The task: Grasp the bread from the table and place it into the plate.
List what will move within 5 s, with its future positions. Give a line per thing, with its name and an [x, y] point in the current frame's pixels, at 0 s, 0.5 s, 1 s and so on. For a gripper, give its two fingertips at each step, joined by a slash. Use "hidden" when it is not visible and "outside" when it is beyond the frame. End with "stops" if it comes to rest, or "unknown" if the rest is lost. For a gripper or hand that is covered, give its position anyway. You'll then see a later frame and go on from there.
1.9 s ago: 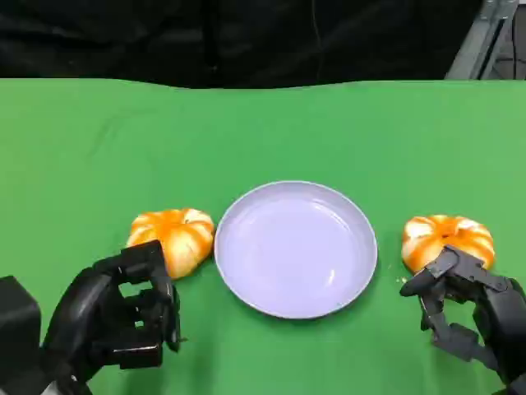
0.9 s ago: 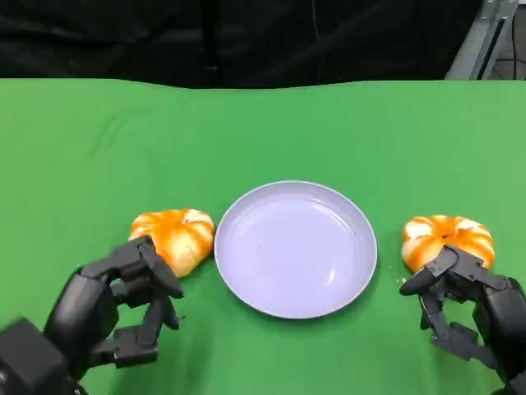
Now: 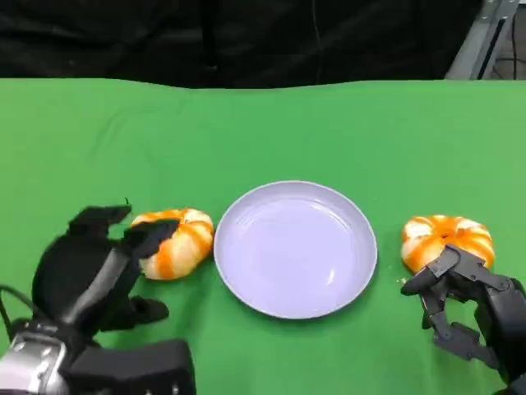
left robot hand: [168, 312]/[178, 222] [164, 310]/[173, 221] [175, 296]/[181, 210] [186, 281]/[189, 198] [184, 281]/[187, 208] [182, 281]/[186, 214] stops

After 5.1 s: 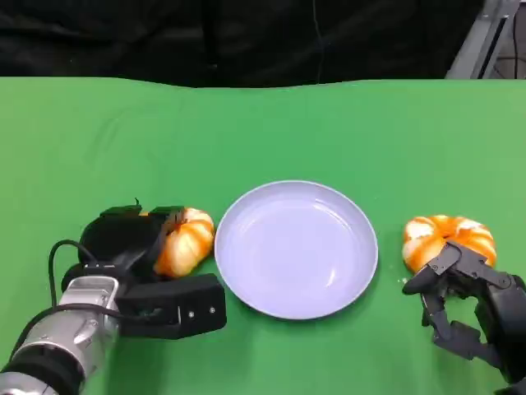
orange striped bread: [170, 243] [170, 243] [170, 243] [171, 241] [171, 239] [177, 225] [204, 197] [238, 184] [258, 191] [273, 210] [277, 222]
left robot hand: [180, 281]/[183, 216] [181, 281]/[182, 217] [181, 281]/[182, 218] [185, 276]/[182, 221] [187, 271]/[180, 223] [191, 256]/[182, 209] [215, 229]/[210, 179] [244, 217]/[246, 167] [264, 224]/[266, 173] [276, 243]/[282, 194] [279, 253]/[289, 205]

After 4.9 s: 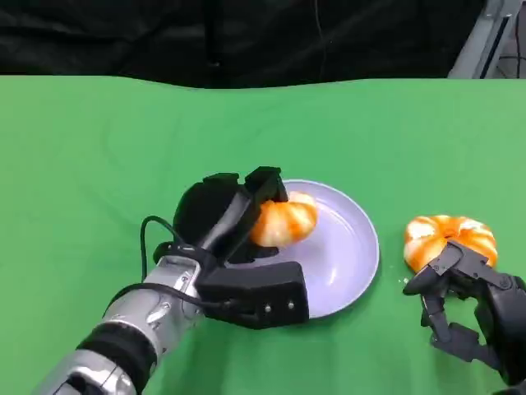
orange striped bread: [275, 219] [284, 235] [291, 235] [303, 253] [312, 279] stops
left robot hand: [279, 250]/[286, 202] [281, 266]/[299, 216] [276, 267]/[303, 200] [280, 266]/[305, 185] [288, 266]/[300, 176] [277, 267]/[286, 184] [240, 291]/[247, 250] [163, 358]/[169, 325] [159, 356]/[164, 327] [155, 355]/[158, 329] [151, 354]/[154, 331]

